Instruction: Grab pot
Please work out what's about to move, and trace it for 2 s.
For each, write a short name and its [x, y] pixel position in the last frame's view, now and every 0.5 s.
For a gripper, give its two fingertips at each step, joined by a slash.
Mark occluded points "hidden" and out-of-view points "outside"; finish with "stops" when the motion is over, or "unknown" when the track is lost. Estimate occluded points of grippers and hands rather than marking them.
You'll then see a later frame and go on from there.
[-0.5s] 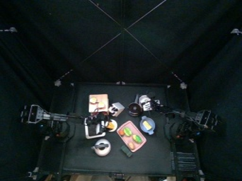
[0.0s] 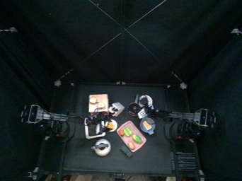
right gripper: [137, 113]/[139, 108] [131, 111]/[134, 107] [130, 111]/[133, 106] stops

